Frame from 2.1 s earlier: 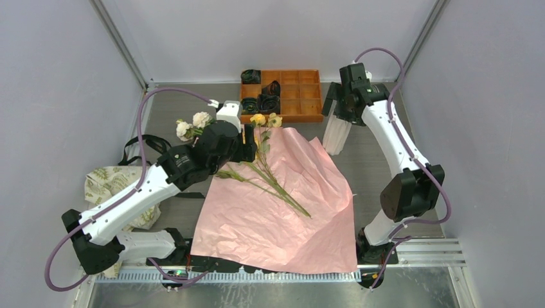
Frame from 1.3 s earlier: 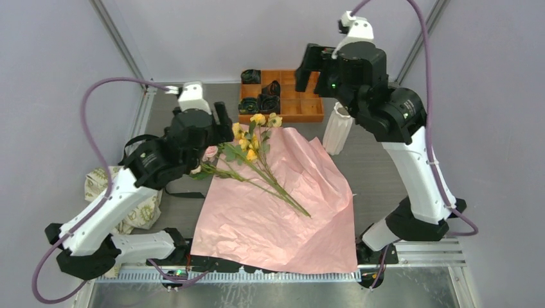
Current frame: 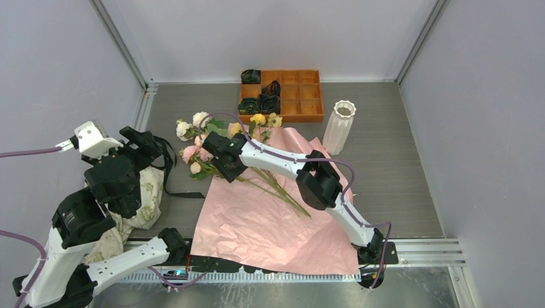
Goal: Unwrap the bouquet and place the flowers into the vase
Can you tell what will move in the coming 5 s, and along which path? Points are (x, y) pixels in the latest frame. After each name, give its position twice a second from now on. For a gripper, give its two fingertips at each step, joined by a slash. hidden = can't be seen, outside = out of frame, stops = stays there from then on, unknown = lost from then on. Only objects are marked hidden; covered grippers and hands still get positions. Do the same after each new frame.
pink peony stem: (234, 174) (234, 175) (232, 174) (225, 148) (250, 88) (258, 144) (262, 180) (262, 183) (261, 180) (261, 157) (315, 83)
single cream rose stem: (240, 181) (240, 181) (237, 177) (224, 150) (248, 99) (253, 144) (263, 185) stops
robot's left gripper: (128, 143)/(150, 130) (126, 144)/(149, 131) (121, 147)/(144, 134) (118, 148)/(140, 135) (130, 143)/(152, 133) (158, 136)/(181, 129) (160, 137)/(183, 129) (159, 138)/(182, 130) (159, 139)/(183, 131) (157, 139)/(181, 131) (175, 136)/(199, 130)
robot's right gripper: (233, 179)/(240, 172) (235, 178)/(238, 174) (234, 175)/(234, 175) (223, 152)/(223, 152) (258, 99)/(258, 99) (261, 127)/(261, 127) (259, 169)/(266, 165) (261, 173)/(267, 170) (261, 172)/(262, 171) (260, 154)/(260, 154) (298, 78)/(298, 78)

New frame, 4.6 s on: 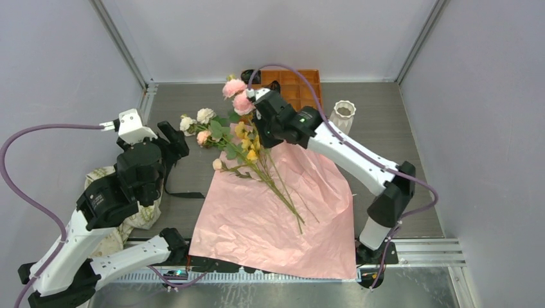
pink peony stem: (261, 149) (334, 59) (350, 52) (365, 47) (360, 50) (354, 53) (347, 54) (340, 55) (350, 53) (364, 52) (364, 51)
robot's left gripper: (159, 139)/(183, 131) (186, 135)/(210, 130) (198, 135)/(221, 131) (197, 135)/(220, 131) (198, 135)/(220, 131) (203, 135)/(226, 132) (216, 138)/(238, 135) (235, 143)/(256, 141) (256, 165)/(271, 161) (251, 170)/(263, 166) (202, 154)/(217, 147)
robot's right gripper: (263, 141)/(263, 141) (327, 51)/(328, 51) (365, 15)/(366, 16) (376, 26)/(377, 26) (363, 52)/(364, 52) (354, 73)/(355, 73) (343, 83)/(366, 87) (362, 89)/(387, 97) (365, 104)/(389, 111) (325, 128)/(342, 130) (273, 171)/(282, 166)

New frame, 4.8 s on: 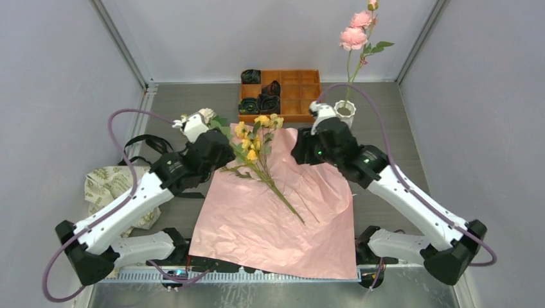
single cream rose stem: (262, 187) (262, 187) (262, 187) (262, 187) (262, 188) (261, 189) (262, 189) (266, 177) (291, 87) (319, 52) (335, 48)
robot's left gripper: (217, 155)/(231, 148) (165, 150)/(181, 140) (147, 158)/(164, 147) (139, 162)/(157, 150) (139, 162)/(157, 151) (140, 162)/(157, 151) (140, 163)/(158, 151) (139, 163)/(156, 152) (152, 160)/(170, 150) (181, 152)/(199, 144) (194, 152)/(212, 146)
robot's right gripper: (292, 153)/(305, 151) (257, 189)/(264, 182) (249, 185)/(253, 178) (252, 177)/(256, 172) (251, 181)/(255, 176) (246, 178)/(251, 171) (248, 184)/(252, 179) (248, 178)/(249, 178) (264, 92)/(264, 91) (327, 32)/(328, 32) (352, 22)/(353, 22)

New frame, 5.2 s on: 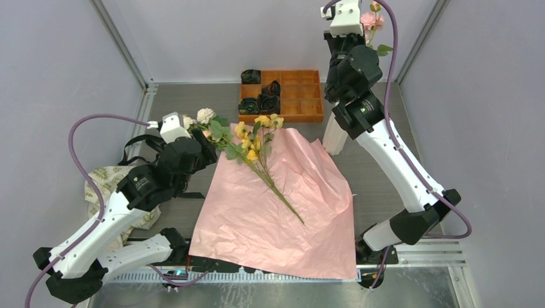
single cream rose stem: (341, 47) (345, 47) (356, 51) (351, 61) (346, 70) (341, 77) (339, 77) (333, 78) (325, 79) stops
robot's left gripper: (195, 152)/(213, 145) (197, 152)/(215, 146) (200, 152)/(218, 146) (204, 151)/(221, 146) (204, 152)/(221, 146) (204, 152)/(221, 146) (205, 152)/(222, 146) (206, 152)/(223, 146) (205, 152)/(223, 146) (182, 148)/(201, 141) (153, 152)/(173, 143)
robot's right gripper: (356, 24)/(357, 24) (355, 36)/(356, 36) (360, 53)/(361, 53) (343, 69)/(343, 69) (340, 84)/(341, 84) (336, 93)/(357, 93) (341, 88)/(364, 90) (340, 73)/(368, 77) (339, 75)/(367, 79) (296, 77)/(324, 73) (243, 128)/(260, 119)

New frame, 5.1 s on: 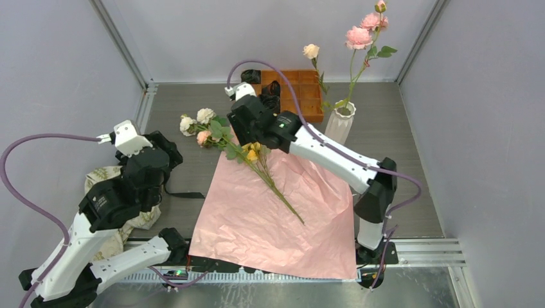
yellow flower stem: (267, 163) (267, 163) (268, 160) (269, 158) (271, 141) (287, 89) (368, 47) (368, 44) (372, 47) (375, 56) (374, 65)
robot's left gripper: (155, 152)/(174, 142) (158, 154)/(178, 144) (162, 153)/(182, 145) (163, 154)/(183, 145) (164, 155)/(184, 146) (166, 155)/(186, 146) (174, 152)/(194, 145) (181, 152)/(201, 145) (183, 152)/(203, 145) (186, 151)/(205, 144) (187, 152)/(207, 145)
robot's right gripper: (243, 134)/(257, 126) (252, 156)/(264, 150) (259, 159)/(267, 155) (263, 155)/(264, 154) (264, 134)/(266, 134) (281, 95)/(282, 95) (356, 39)/(358, 39) (359, 28)/(361, 28) (362, 38)/(364, 38) (360, 65)/(361, 65) (348, 82)/(361, 86)

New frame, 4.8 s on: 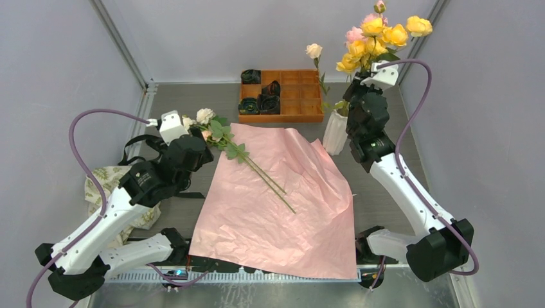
yellow flower stem: (375, 62) (372, 67) (370, 73) stops
white flower stem: (228, 147) (228, 147) (228, 147) (228, 147) (228, 147) (228, 147) (228, 147) (229, 148) (232, 149) (239, 136) (258, 82)
peach rose stem: (244, 168) (244, 168) (244, 168) (244, 168) (244, 168) (244, 168) (244, 168) (243, 167) (239, 167) (231, 170) (231, 170)
robot's left gripper: (187, 151)/(206, 145) (190, 151)/(210, 145) (193, 151)/(213, 145) (192, 149)/(212, 143) (163, 139)/(183, 130) (142, 148)/(161, 136) (142, 151)/(162, 139) (141, 153)/(162, 142) (142, 156)/(163, 145) (144, 157)/(165, 146) (150, 157)/(171, 146)
robot's right gripper: (358, 73)/(360, 74) (346, 84)/(366, 90) (347, 87)/(368, 93) (366, 74)/(386, 78) (256, 95)/(275, 88) (236, 131)/(244, 127) (231, 150)/(238, 147) (231, 146)/(237, 143) (237, 145)/(237, 145) (246, 138)/(246, 137) (269, 94)/(270, 94)

